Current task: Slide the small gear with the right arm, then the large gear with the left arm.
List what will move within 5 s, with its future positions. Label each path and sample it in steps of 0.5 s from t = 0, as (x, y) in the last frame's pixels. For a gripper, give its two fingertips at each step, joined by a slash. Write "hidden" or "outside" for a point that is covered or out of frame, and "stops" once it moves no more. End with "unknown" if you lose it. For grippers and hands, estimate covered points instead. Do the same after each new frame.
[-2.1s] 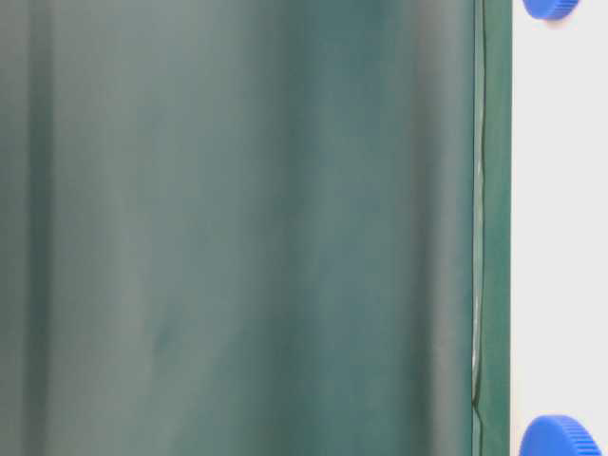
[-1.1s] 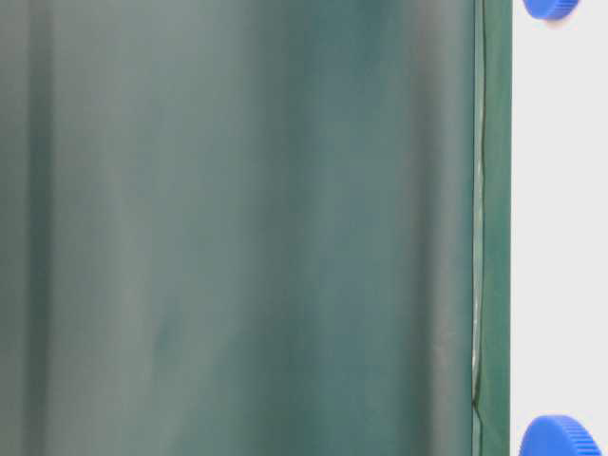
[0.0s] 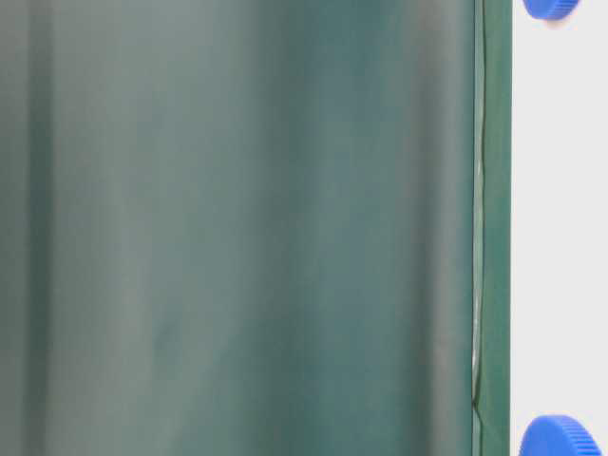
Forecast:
small blue gear: (550, 8) (550, 9) (550, 9) (550, 9) (550, 9) (554, 31) (556, 140) (560, 305) (563, 361) (565, 365) (565, 366)
large blue gear: (559, 439) (559, 439) (559, 439) (559, 439) (559, 439) (559, 439) (559, 439) (557, 446) (555, 452) stops
right gripper: outside outside outside outside outside outside (530, 133)/(527, 139) (533, 303)/(529, 309) (536, 362)/(531, 368) stops

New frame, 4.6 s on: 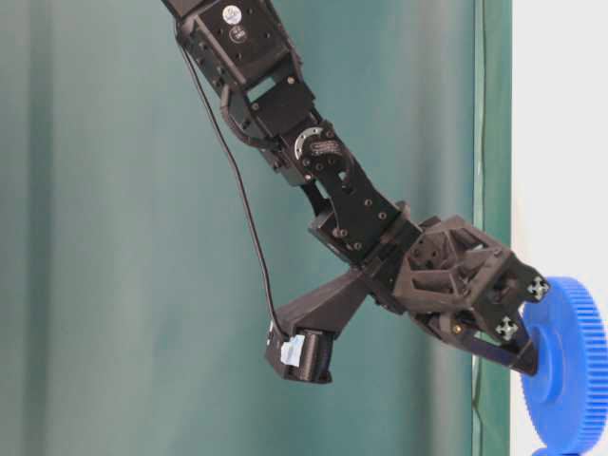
small blue gear: (565, 366) (565, 366) (568, 290) (561, 59) hidden hidden hidden hidden hidden hidden hidden
right gripper: (540, 365)/(534, 371) (540, 365)/(534, 371) (544, 287)/(540, 295) (536, 57)/(532, 64) outside outside outside outside outside outside outside

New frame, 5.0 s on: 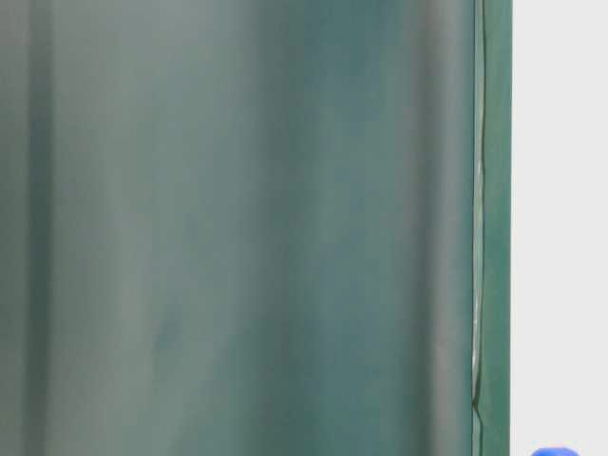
large blue gear: (555, 452) (555, 452) (556, 448) (557, 416) (559, 326) (563, 100) (565, 48) (565, 48) (567, 55) (567, 197) (564, 377)
left gripper: outside outside outside outside (529, 324)/(529, 330) (534, 95)/(534, 101) (539, 18)/(539, 26) (539, 17)/(539, 25) (540, 25)/(540, 33) (539, 193)/(539, 200) (536, 337)/(536, 345)

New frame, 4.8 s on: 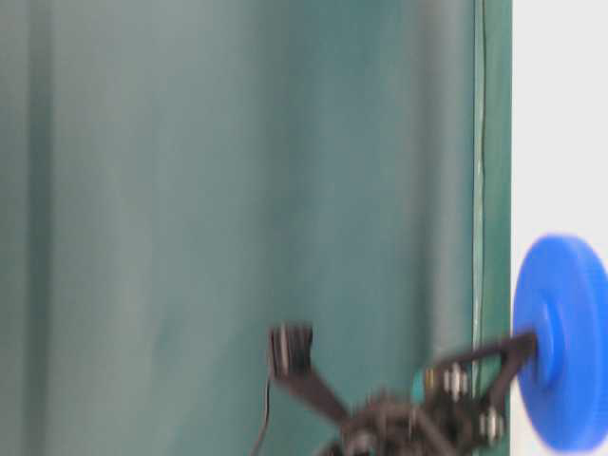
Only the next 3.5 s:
large blue gear: (564, 343) (562, 432) (561, 437) (559, 443) stops

